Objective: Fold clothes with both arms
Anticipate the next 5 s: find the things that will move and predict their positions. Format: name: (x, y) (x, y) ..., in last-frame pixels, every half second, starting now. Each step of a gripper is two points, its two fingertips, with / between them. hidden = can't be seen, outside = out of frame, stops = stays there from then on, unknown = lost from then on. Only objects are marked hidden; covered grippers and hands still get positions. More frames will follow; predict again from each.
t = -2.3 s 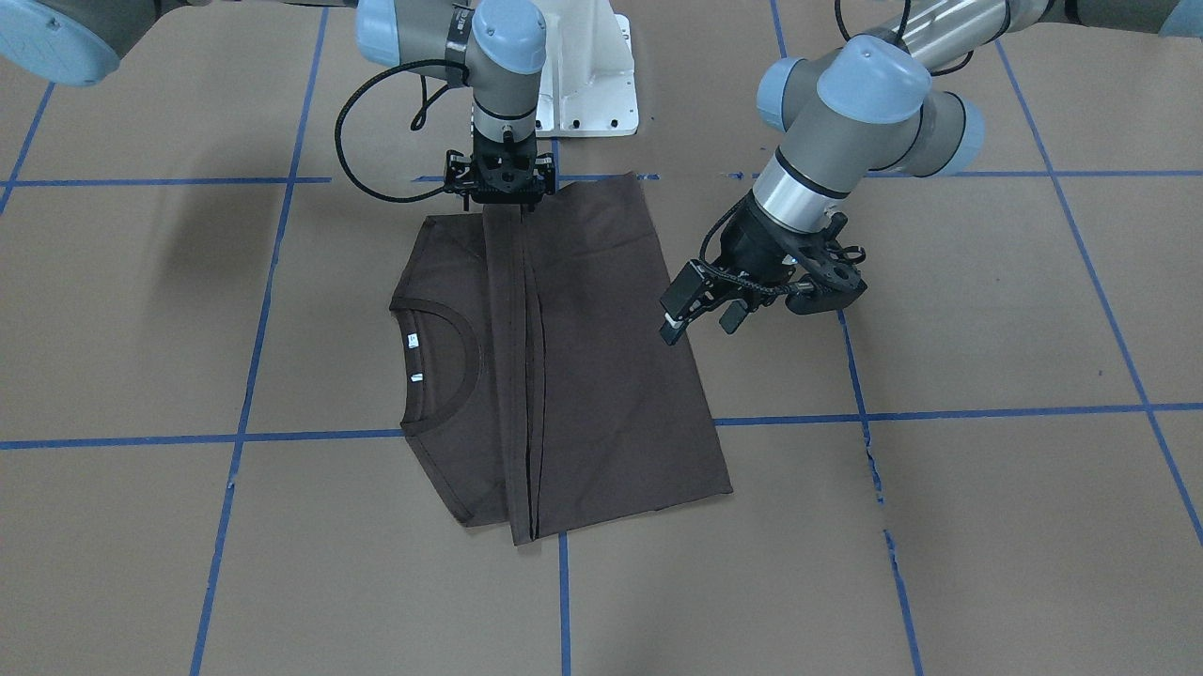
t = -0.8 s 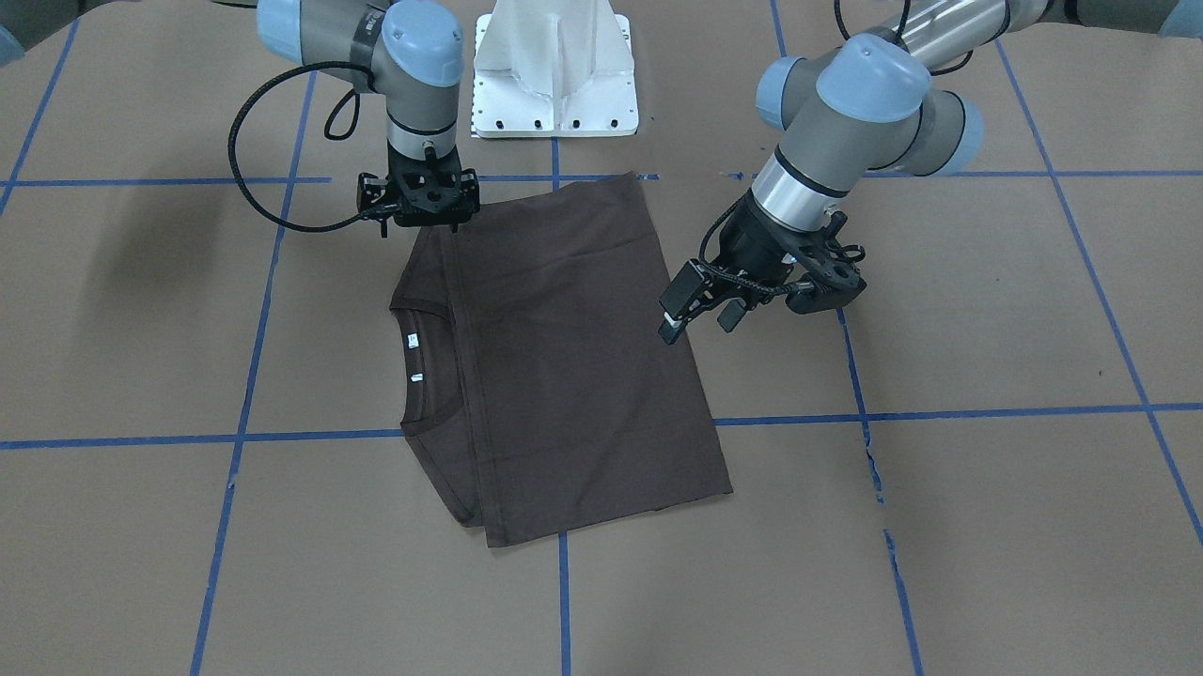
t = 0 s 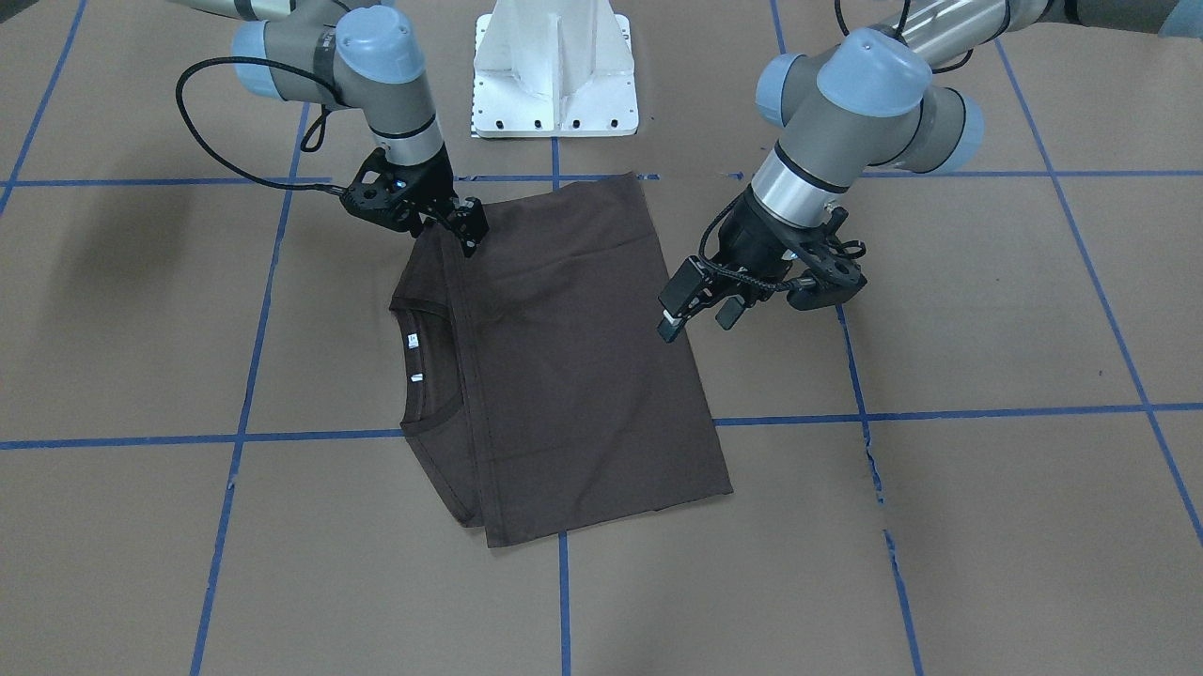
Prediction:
dark brown T-shirt: (558, 359) (558, 359) (558, 359) (558, 358) (558, 356) (558, 354) (551, 344) (545, 335) stops
robot's left gripper: (719, 328)/(665, 338) (716, 324)/(664, 335) (715, 322)/(663, 334) (715, 323)/(663, 335) (715, 323)/(664, 336) (712, 319)/(662, 332) (658, 223)/(616, 233) (667, 172)/(631, 183) (665, 163)/(633, 174) (656, 161)/(633, 168) (647, 164)/(642, 165)
robot's right gripper: (471, 255)/(421, 237) (460, 251)/(421, 231) (456, 246)/(421, 228) (455, 238)/(424, 222) (446, 222)/(444, 222) (448, 213)/(447, 213) (452, 187)/(450, 186) (455, 177)/(453, 176) stops

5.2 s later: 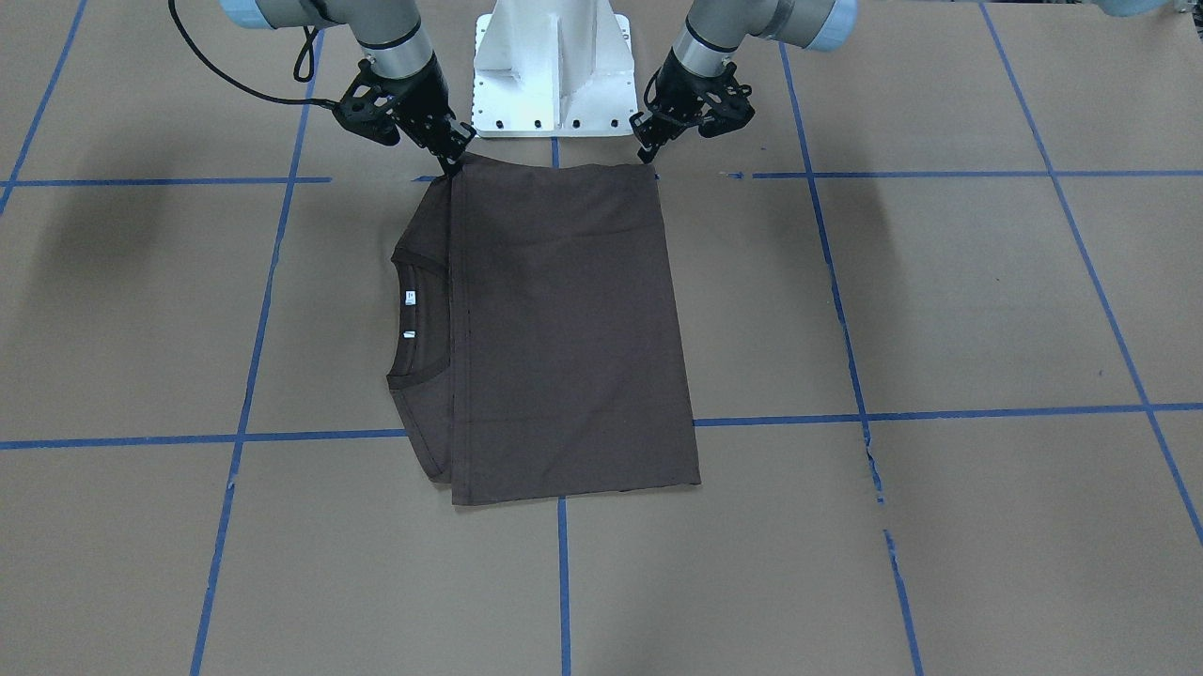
dark brown T-shirt: (545, 332) (540, 322) (534, 312) (532, 307) (532, 306) (532, 305) (532, 314) (532, 335) (532, 355) (534, 369) (536, 376)
robot's left gripper: (643, 161)/(642, 161) (641, 138)/(641, 138) (646, 156)/(639, 159) (648, 156)/(626, 164) (647, 155)/(625, 163) (634, 152)/(626, 155) (619, 121)/(618, 121) (634, 168)/(633, 168) (653, 277)/(652, 277) (666, 392)/(663, 393) (736, 465)/(693, 475)
robot's right gripper: (455, 174)/(454, 174) (451, 149)/(450, 148) (450, 145)/(448, 144) (450, 145)/(448, 144) (450, 144)/(448, 144) (451, 144)/(449, 143) (453, 136)/(451, 135) (437, 181)/(435, 181) (425, 291)/(423, 290) (449, 408)/(440, 402) (426, 507)/(384, 483)

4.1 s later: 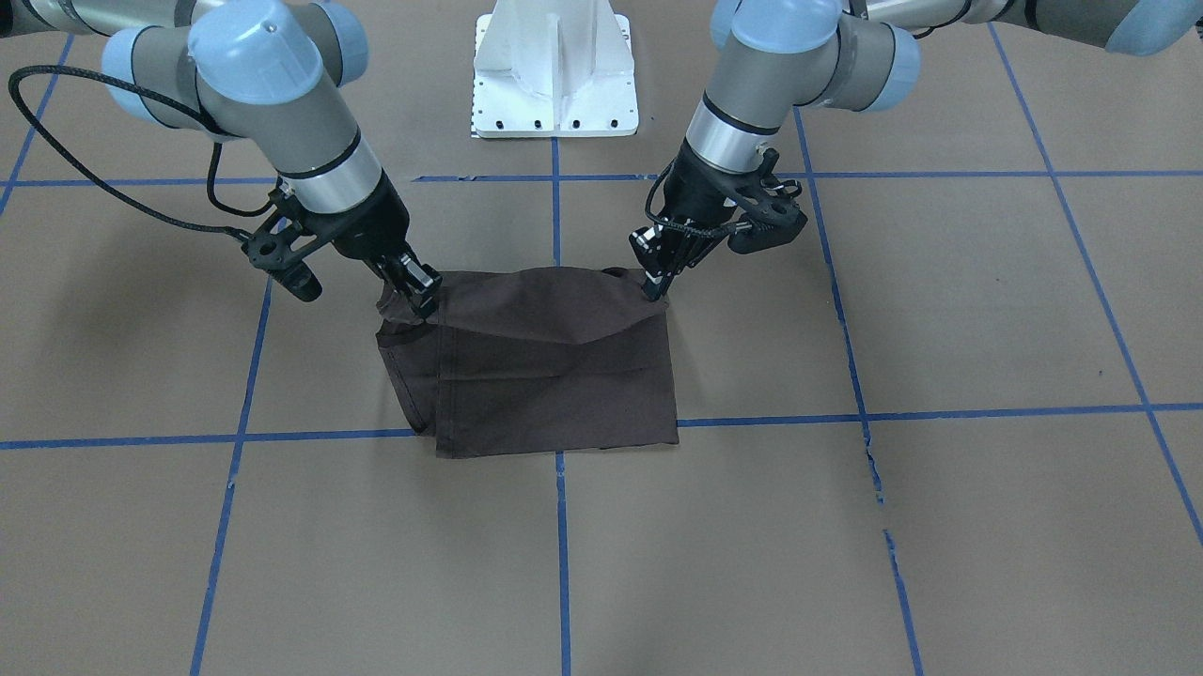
robot's left gripper: (652, 296)/(651, 296) (683, 434)/(674, 437) (750, 450)/(697, 460) (865, 381)/(797, 371) (1104, 347)/(1023, 323) outside/(1159, 252) outside/(1162, 236) outside/(1157, 233) outside/(1173, 232) outside outside/(1201, 167)
robot's right gripper: (429, 313)/(427, 312) (448, 449)/(436, 441) (416, 507)/(365, 477) (227, 482)/(164, 462) outside outside outside outside outside outside outside

